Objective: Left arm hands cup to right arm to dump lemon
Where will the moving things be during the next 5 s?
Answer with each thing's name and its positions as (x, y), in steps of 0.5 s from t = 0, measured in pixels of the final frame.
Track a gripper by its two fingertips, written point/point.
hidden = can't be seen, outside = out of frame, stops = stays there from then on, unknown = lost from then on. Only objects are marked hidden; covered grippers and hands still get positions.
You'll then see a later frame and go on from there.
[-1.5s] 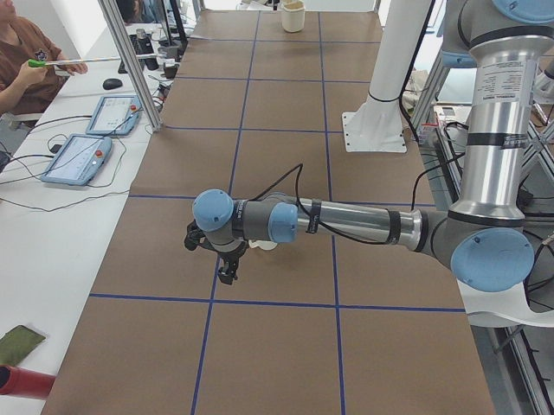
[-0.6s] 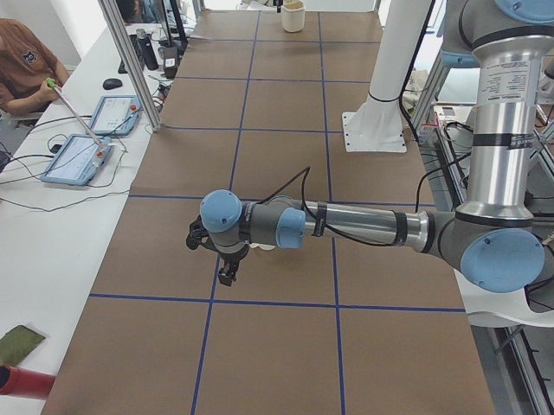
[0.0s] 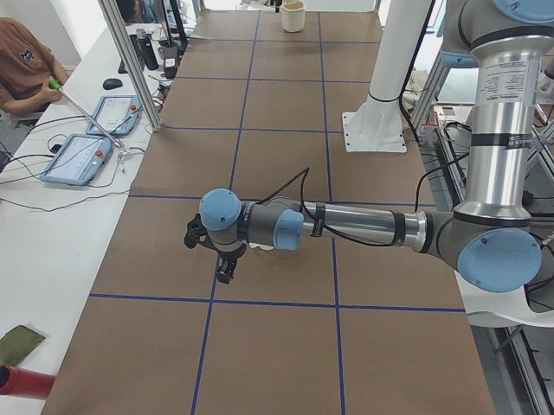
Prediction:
white cup with handle: (265, 237) (265, 237) (265, 237) (265, 237) (265, 237) (265, 237) (265, 237) (263, 217) (256, 182) (246, 144) (243, 124)
robot's left gripper: (231, 275)/(242, 247) (238, 257)/(245, 231) (246, 252)/(250, 227) (257, 243)/(261, 220) (267, 249)/(271, 226) (264, 252)/(267, 230) (264, 250)/(266, 234) (265, 226)/(265, 225) (251, 178)/(251, 177) (246, 142)/(246, 141) (247, 122)/(247, 121)
robot's right gripper: (280, 17)/(275, 10) (281, 18)/(277, 12) (281, 18)/(276, 12) (280, 18)/(276, 12) (280, 20)/(276, 13) (279, 20)/(275, 14) (279, 20)/(275, 14) (278, 20)/(274, 14) (275, 20)/(269, 13) (268, 26)/(261, 20) (257, 40)/(251, 35)

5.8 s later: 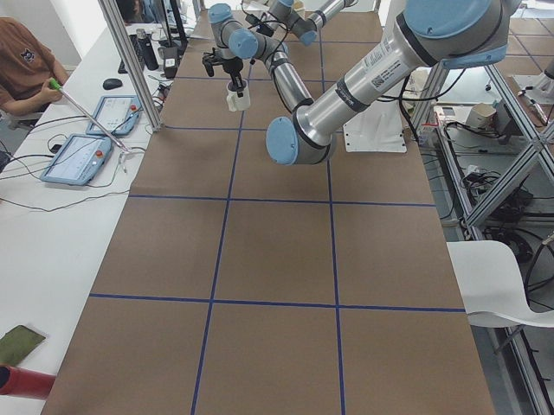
white cup with handle: (238, 96) (237, 89) (238, 86) (240, 84) (243, 83) (248, 85) (250, 84) (253, 84) stops
robot's left gripper: (241, 97)/(241, 97) (240, 90)/(239, 89) (240, 86)/(240, 86) (242, 84)/(242, 83) (245, 82)/(245, 82) (250, 85)/(250, 84) (253, 83)/(253, 83) (256, 83)/(256, 82) (260, 83)/(259, 82) stops
robot's right gripper: (253, 66)/(246, 59) (257, 78)/(250, 69) (263, 86)/(255, 77) (265, 89)/(258, 79) stops

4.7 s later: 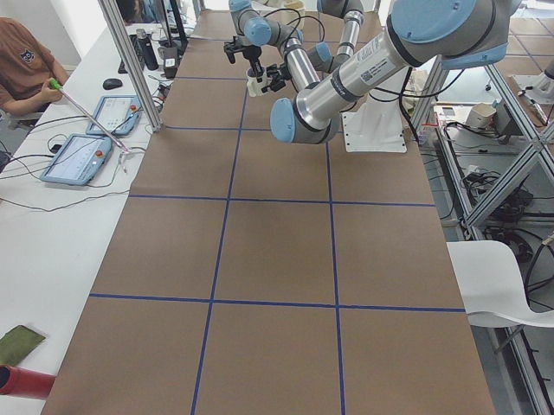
white cup with handle: (256, 83) (257, 83) (257, 82) (255, 72) (250, 51) (251, 30) (257, 15) (264, 9) (270, 4) hidden hidden
robot's left gripper: (260, 82)/(260, 82) (261, 82)/(261, 82) (262, 82)/(259, 76) (254, 73)/(248, 59) (242, 80)/(236, 65) (236, 88)/(231, 73) (236, 91)/(230, 76) (235, 91)/(230, 77) (230, 95)/(225, 80) stops
robot's right gripper: (263, 92)/(259, 82) (263, 92)/(259, 82) (262, 92)/(259, 83) (262, 90)/(259, 80) (252, 64)/(251, 56) (253, 40)/(254, 34) (258, 28)/(261, 24) (266, 25)/(267, 21) (273, 16)/(274, 14) (281, 9)/(283, 10) (289, 1)/(292, 7)

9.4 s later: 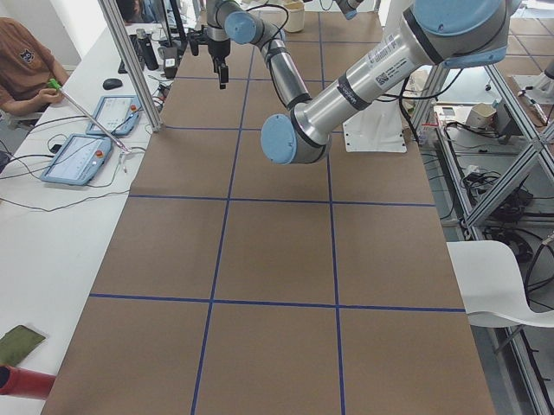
white cup with handle: hidden hidden hidden hidden hidden (254, 10) (248, 24) (240, 45) (234, 62) (237, 68) (240, 74)
robot's left gripper: (223, 89)/(218, 74) (223, 89)/(218, 74) (223, 89)/(218, 74) (223, 88)/(218, 73) (224, 89)/(219, 74) (226, 90)/(221, 75) (229, 90)/(224, 75) (228, 89)/(223, 74) (224, 83)/(220, 68) (232, 76)/(227, 62) (246, 74)/(240, 61)
robot's right gripper: outside/(297, 1) outside outside outside/(291, 0) outside/(280, 5) outside/(263, 12) (246, 22)/(249, 30) (235, 54)/(238, 54) (238, 76)/(239, 70) (242, 86)/(242, 77) (244, 86)/(244, 77)

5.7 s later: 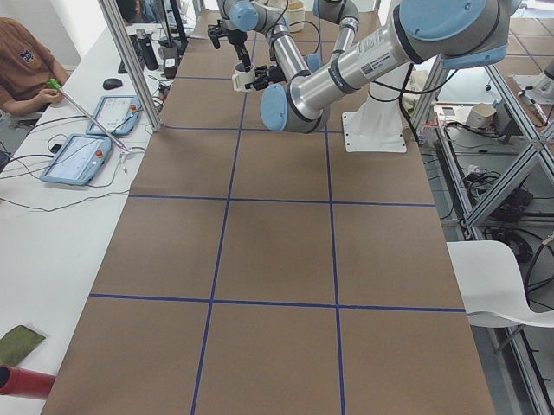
white cup with handle: (243, 78) (244, 79) (245, 80) (246, 80) (246, 80) (246, 80) (244, 78) (242, 77) (238, 91) (233, 120) (227, 149)
robot's left gripper: (248, 72)/(242, 60) (248, 74)/(243, 65) (251, 77)/(247, 70) (254, 79)/(250, 73) (253, 80)/(250, 74) (252, 79)/(251, 76) (252, 78)/(252, 78) (250, 76)/(250, 76) (237, 70)/(236, 70) (225, 90)/(225, 89) (224, 137)/(224, 137)
robot's right gripper: (247, 88)/(247, 79) (248, 89)/(249, 80) (249, 90)/(249, 80) (249, 90)/(249, 80) (249, 90)/(250, 80) (249, 89)/(250, 79) (251, 91)/(252, 80) (254, 92)/(254, 82) (255, 90)/(255, 80) (249, 87)/(248, 77) (236, 74)/(234, 63)

